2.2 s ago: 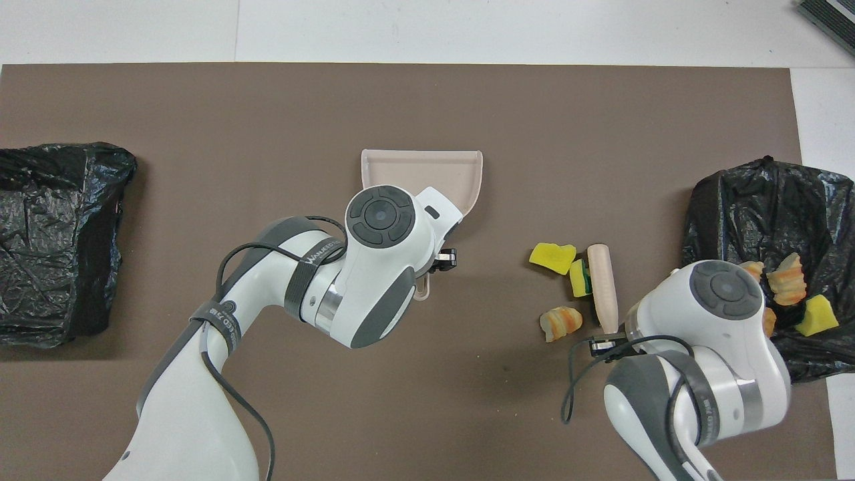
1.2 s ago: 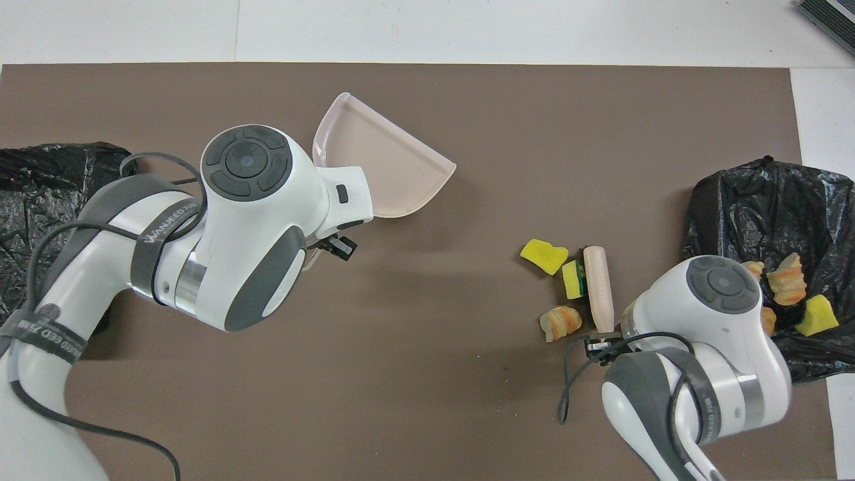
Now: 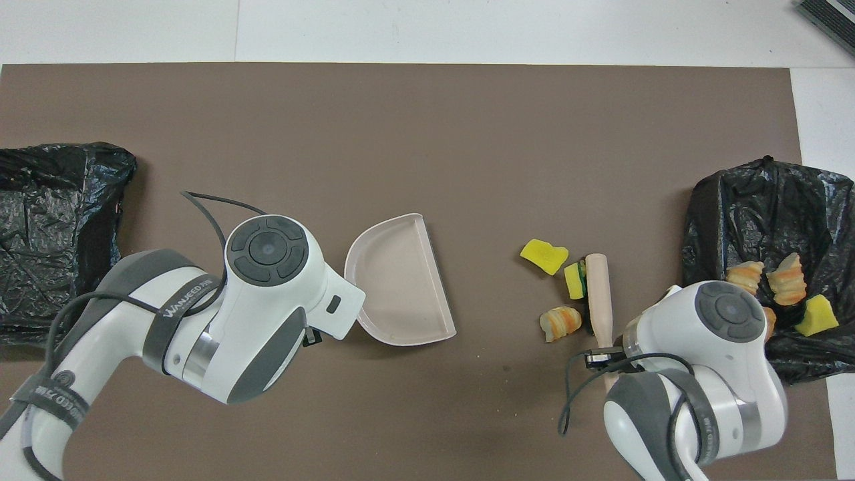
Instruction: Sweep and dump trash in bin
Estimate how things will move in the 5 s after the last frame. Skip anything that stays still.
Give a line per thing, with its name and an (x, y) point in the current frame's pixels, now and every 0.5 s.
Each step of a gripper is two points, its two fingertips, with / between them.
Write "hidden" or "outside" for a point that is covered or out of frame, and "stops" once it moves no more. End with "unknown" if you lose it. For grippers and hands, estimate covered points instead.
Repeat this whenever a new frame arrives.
beige hand brush: (603, 330) (558, 326) (492, 322) (434, 327) (448, 344) (492, 370) (497, 407) (496, 373) (494, 321) (505, 290) (515, 263)
yellow sponge piece: (544, 255) (522, 243) (488, 230) (466, 230) (466, 230) (466, 230) (466, 230) (466, 230) (466, 229) (459, 221) (449, 219)
yellow and green sponge piece: (576, 279) (534, 273) (472, 270) (411, 278) (424, 297) (484, 321) (507, 352) (500, 329) (484, 276) (472, 257) (476, 233)
small croissant piece: (561, 322) (530, 326) (493, 330) hidden hidden hidden (502, 334) (495, 312) (472, 259) (453, 249) (456, 251)
robot's right gripper: (615, 365)/(602, 366) (573, 362)/(560, 361) (495, 354)/(482, 352) (431, 366)/(417, 365) (465, 376)/(451, 375) (490, 410)/(476, 403) (486, 446)/(475, 435) (484, 410)/(473, 401) (484, 360)/(471, 355) (526, 328)/(512, 329) (547, 290)/(534, 294)

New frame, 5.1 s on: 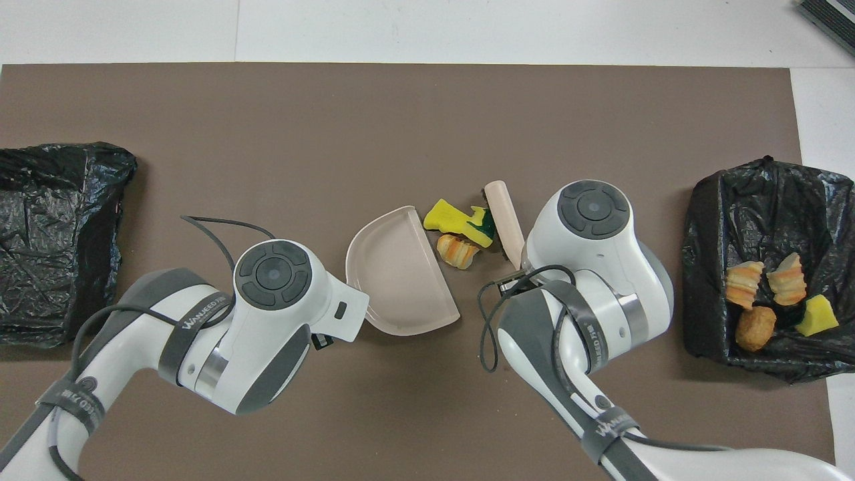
beige dustpan: (389, 277) (389, 277) (387, 273) (376, 261) (363, 246) (324, 209) (242, 159) (138, 142) (27, 169) (1, 201) (0, 231)
beige hand brush: (517, 255) (468, 275) (435, 308) (454, 320) (462, 325) (468, 334) (446, 378) (422, 394) (409, 397) stops
yellow sponge piece: (446, 218) (427, 224) (400, 228) (381, 218) (365, 204) (317, 169) (226, 119) (123, 100) hidden hidden hidden
yellow and green sponge piece: (477, 227) (434, 254) (393, 282) (411, 282) (412, 262) (380, 214) (303, 152) (206, 132) (61, 165) (15, 205) (1, 240)
small croissant piece: (457, 251) (390, 273) (375, 296) (376, 290) (365, 274) (329, 238) (251, 187) (149, 171) (28, 198) hidden hidden
robot's left gripper: (317, 316)/(310, 301) (317, 317)/(310, 301) (319, 318)/(311, 303) (324, 318)/(313, 306) (323, 311)/(310, 301) (299, 288)/(283, 281) (221, 239)/(203, 236) (109, 224)/(88, 221) outside outside outside
robot's right gripper: (536, 286)/(524, 290) (491, 303)/(479, 309) (454, 343)/(442, 350) (485, 355)/(472, 361) (486, 359)/(472, 365) (489, 375)/(473, 376) (460, 425)/(445, 425) (437, 438)/(422, 439) (417, 438)/(403, 438) (441, 430)/(390, 429) (492, 378)/(430, 383)

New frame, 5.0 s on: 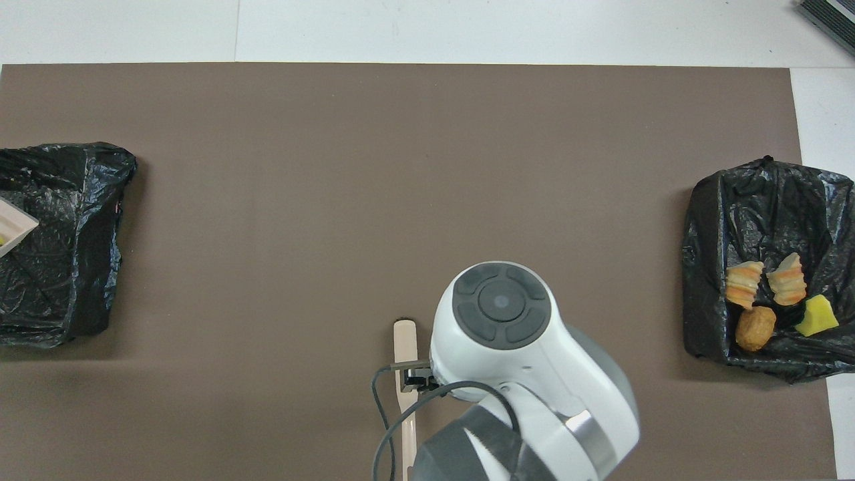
beige dustpan: (0, 230) (0, 255) hidden hidden hidden (3, 180) (75, 164) (234, 169) (376, 195) (414, 200) (420, 202)
yellow and green sponge piece: (1, 240) hidden (25, 265) (44, 283) (44, 283) (44, 283) (44, 283) hidden (44, 283) stops
small croissant piece: hidden hidden hidden (4, 254) (2, 267) (1, 274) (1, 275) hidden (1, 275) stops
robot's left gripper: outside outside outside outside outside outside outside (241, 258)/(218, 256) (392, 273)/(373, 273) (420, 274)/(403, 275) (429, 273)/(413, 273)
robot's right gripper: (489, 382)/(427, 386) (565, 319)/(502, 333) (618, 287)/(552, 299) (715, 250)/(644, 254) (813, 230)/(739, 221) (820, 220)/(744, 219) (817, 221)/(742, 218) (800, 220)/(728, 216) stops

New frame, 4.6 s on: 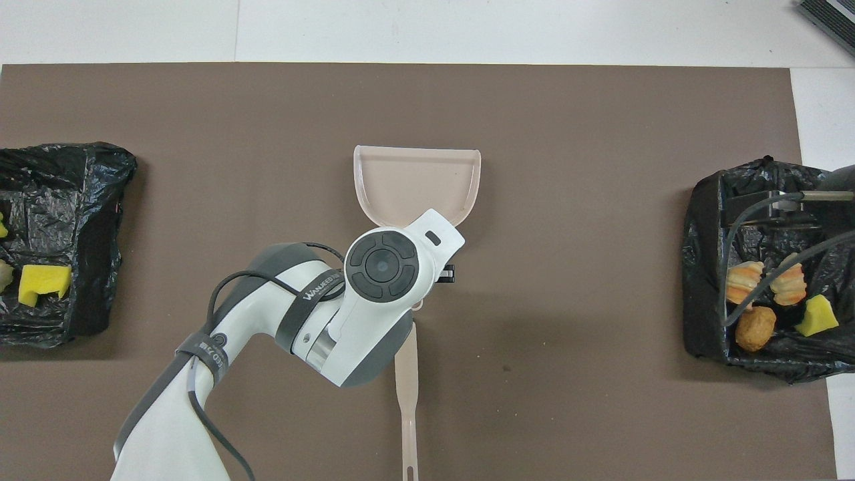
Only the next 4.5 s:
robot's left gripper: (422, 273)/(405, 273) (429, 272)/(411, 272) (415, 247)/(364, 249) (321, 234)/(265, 235) (198, 244)/(136, 241) (134, 247)/(64, 246) (66, 256)/outside (56, 261)/outside stops

